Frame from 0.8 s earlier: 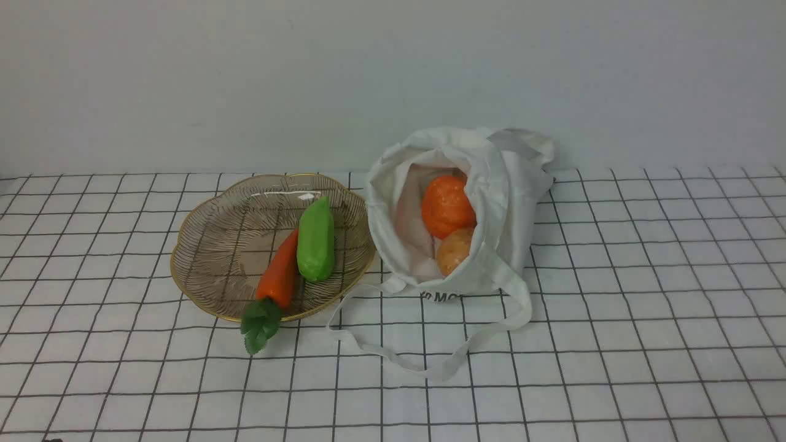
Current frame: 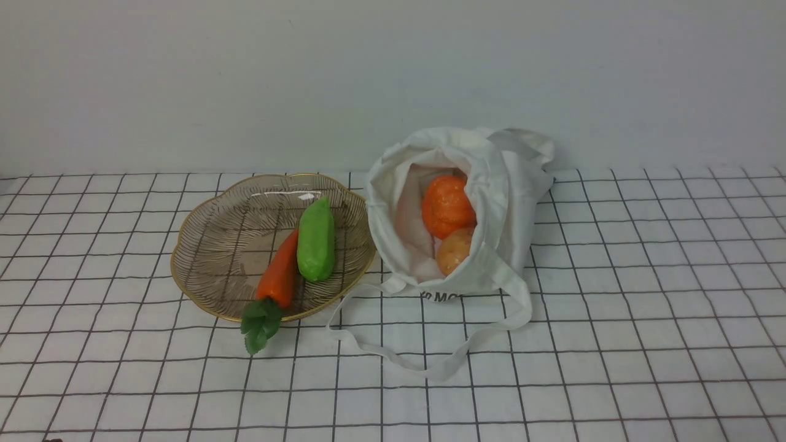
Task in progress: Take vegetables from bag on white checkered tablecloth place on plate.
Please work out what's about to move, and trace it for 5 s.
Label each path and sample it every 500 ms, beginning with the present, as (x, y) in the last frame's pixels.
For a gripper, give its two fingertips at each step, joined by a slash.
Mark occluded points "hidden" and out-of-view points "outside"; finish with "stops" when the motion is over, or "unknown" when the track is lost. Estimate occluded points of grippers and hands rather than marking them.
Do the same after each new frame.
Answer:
small orange pumpkin: (452, 206) (452, 206) (452, 206) (452, 206) (452, 206) (452, 206) (452, 207) (451, 206) (456, 204) (474, 167) (336, 152)
robot's right gripper: outside outside outside (695, 356)/(695, 356) (480, 238)/(498, 233) (379, 213)/(420, 203) (451, 207)/(496, 193) (438, 212)/(482, 203) (443, 224)/(478, 216) (460, 182)/(499, 170) (325, 173)/(364, 168)

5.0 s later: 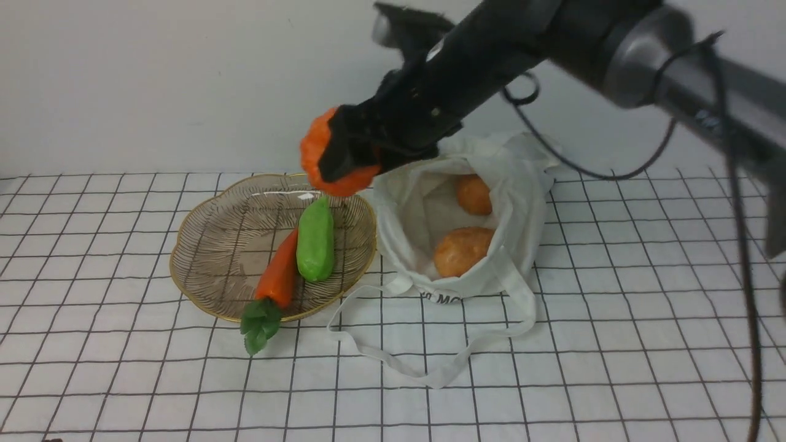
small orange pumpkin: (336, 152) (249, 225) (245, 232) (260, 222) stops
robot's right gripper: (325, 173)/(364, 168) (264, 227)/(314, 210) (358, 165)/(398, 132) outside outside (734, 300)/(734, 300) (709, 350)/(709, 350) outside outside outside outside

